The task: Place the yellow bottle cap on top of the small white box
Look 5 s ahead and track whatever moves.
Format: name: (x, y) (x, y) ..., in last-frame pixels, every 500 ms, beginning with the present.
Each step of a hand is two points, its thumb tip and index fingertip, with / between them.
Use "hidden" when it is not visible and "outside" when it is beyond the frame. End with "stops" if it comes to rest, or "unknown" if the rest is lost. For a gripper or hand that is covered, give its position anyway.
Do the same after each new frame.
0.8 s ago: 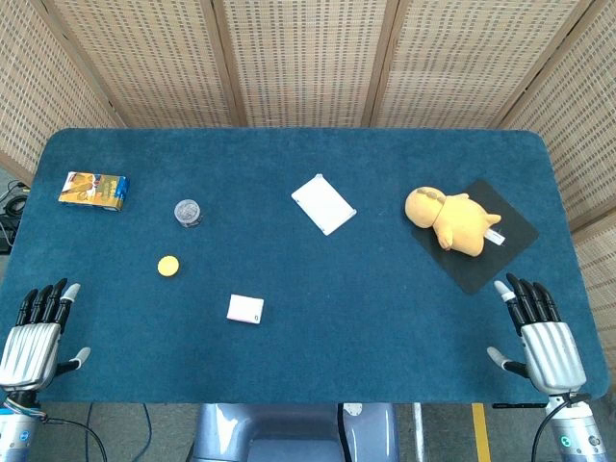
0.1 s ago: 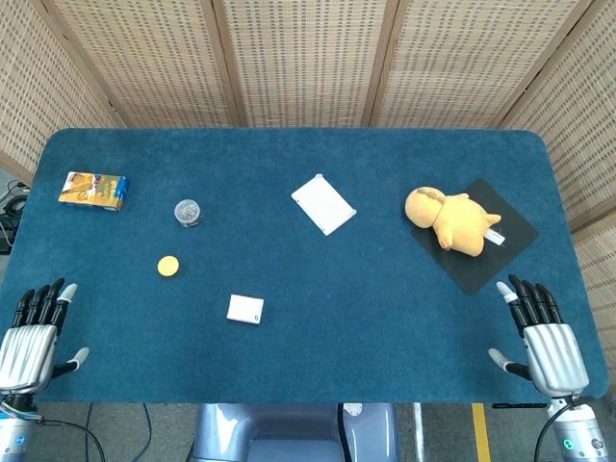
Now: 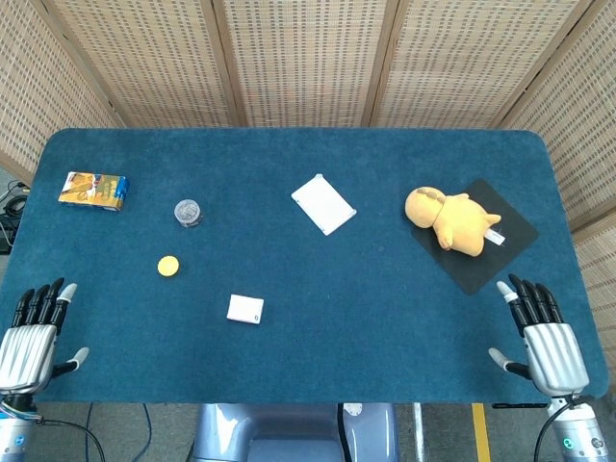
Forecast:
yellow bottle cap: (168, 266) (168, 266) (168, 266) (168, 266) (168, 266) (168, 266) (168, 266) (165, 269) (170, 263) (216, 284) (238, 303)
left robot hand: (87, 350)/(75, 286) (99, 333)/(91, 270) (119, 306)/(117, 248) (145, 280)/(150, 232) (159, 278)/(165, 239) (162, 281)/(169, 247) (168, 281)/(175, 251) (166, 283)/(173, 257) (172, 277)/(179, 250) (215, 299)/(228, 273) (235, 317)/(251, 292)

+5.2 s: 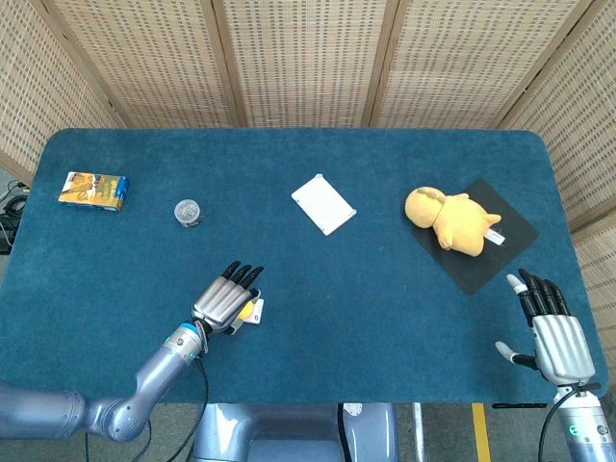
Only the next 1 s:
left robot hand: (240, 322)/(256, 298) (237, 320)/(255, 294) (238, 315)/(264, 270)

